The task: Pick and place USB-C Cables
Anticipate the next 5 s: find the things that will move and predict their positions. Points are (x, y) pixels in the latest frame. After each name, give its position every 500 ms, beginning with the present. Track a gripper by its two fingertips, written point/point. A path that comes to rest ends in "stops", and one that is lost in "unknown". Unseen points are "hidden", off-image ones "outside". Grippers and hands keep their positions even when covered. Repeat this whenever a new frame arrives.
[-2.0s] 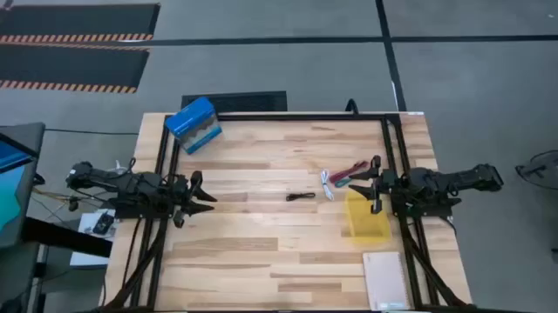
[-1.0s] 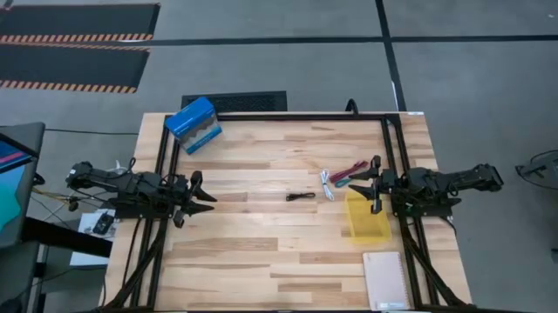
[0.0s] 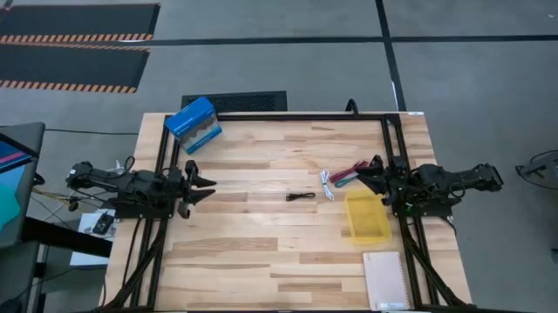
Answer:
left gripper: (218, 183)/(216, 190) (214, 169)/(214, 175) (213, 162)/(215, 168) (215, 162)/(217, 168) (215, 164)/(218, 169) stops
right gripper: (355, 170)/(356, 177) (361, 153)/(361, 160) (351, 152)/(352, 160) (331, 161)/(333, 171) (326, 172)/(333, 179) (321, 183)/(332, 186) (321, 186)/(332, 187) (323, 187)/(330, 187) (332, 179)/(336, 179) (344, 165)/(349, 165) (357, 151)/(361, 151)

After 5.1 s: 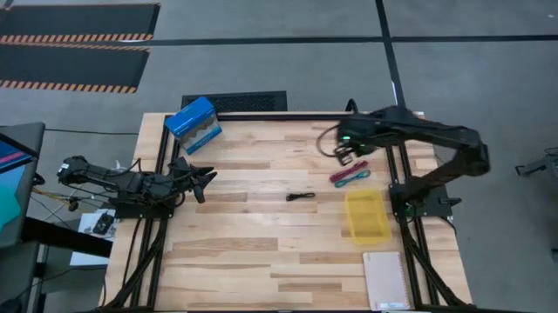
white coiled cable: hidden (388, 167) hidden hidden hidden hidden (364, 215) stops
right gripper: (359, 148)/(364, 149) (386, 166)/(391, 166) (384, 193)/(388, 193) (377, 213)/(381, 212) (370, 215)/(374, 214) (364, 215)/(368, 215) (361, 215)/(365, 214) (361, 215)/(365, 214) (360, 215)/(366, 214) (357, 214)/(367, 213) (357, 208)/(366, 211)

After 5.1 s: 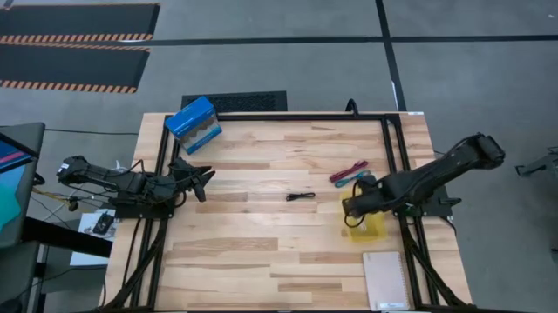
black coiled cable: (301, 197) (301, 197) (301, 197) (301, 197) (301, 197) (302, 193) (304, 184) (327, 168) hidden hidden hidden
right gripper: (357, 207)/(365, 210) (330, 176)/(335, 187) (306, 163)/(302, 174) (300, 179)/(297, 192) (301, 189)/(300, 200) (302, 190)/(302, 197) (304, 182)/(304, 186) (327, 166)/(327, 170) (352, 180)/(354, 183) (372, 202)/(375, 203) (370, 219)/(373, 219)

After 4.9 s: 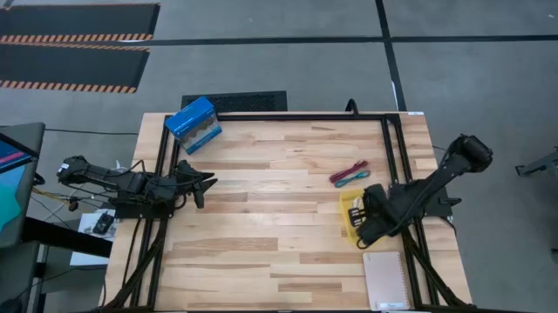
right gripper: (371, 218)/(375, 218) (364, 223)/(367, 222) (361, 222)/(365, 221) (359, 221)/(364, 221) (359, 220)/(366, 219) (358, 212)/(367, 213) (354, 182)/(360, 189) (348, 165)/(352, 175) (347, 165)/(349, 177) (351, 167)/(350, 178) (352, 170)/(351, 177)

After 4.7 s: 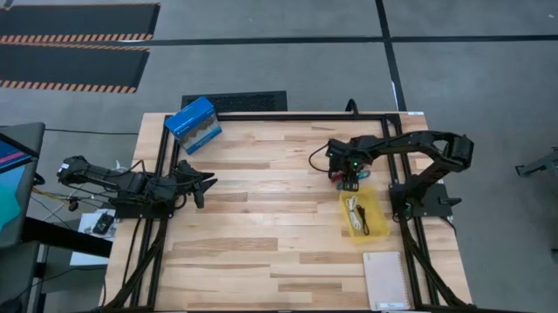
maroon coiled cable: (349, 171) (352, 174) (347, 166) (348, 141) (367, 137) (385, 160) (385, 187) (379, 201) (374, 211) (370, 220) (369, 222)
right gripper: (351, 168)/(350, 178) (352, 172)/(351, 177) (348, 164)/(346, 169) (349, 140)/(346, 144) (368, 136)/(365, 139) (387, 159)/(383, 161) (386, 186)/(382, 187) (381, 200)/(376, 202) (376, 209)/(372, 211) (371, 218)/(367, 220) (371, 220)/(366, 222)

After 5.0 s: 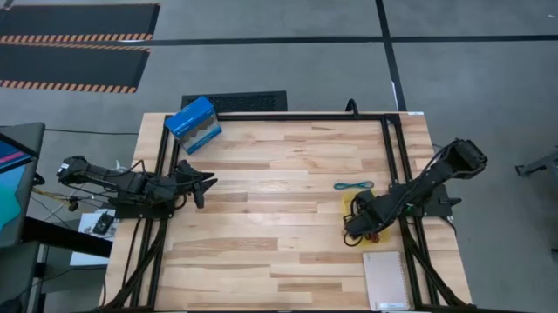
teal coiled cable: (354, 185) (354, 185) (354, 185) (354, 185) hidden hidden hidden (354, 185) (354, 185) (351, 182) (346, 178)
right gripper: (371, 220)/(366, 222) (372, 219)/(364, 222) (373, 218)/(363, 222) (373, 215)/(363, 219) (361, 205)/(352, 210) (346, 193)/(338, 199) (338, 177)/(329, 183) (343, 172)/(336, 180) (348, 178)/(344, 188) (347, 177)/(343, 186) (343, 173)/(339, 180)

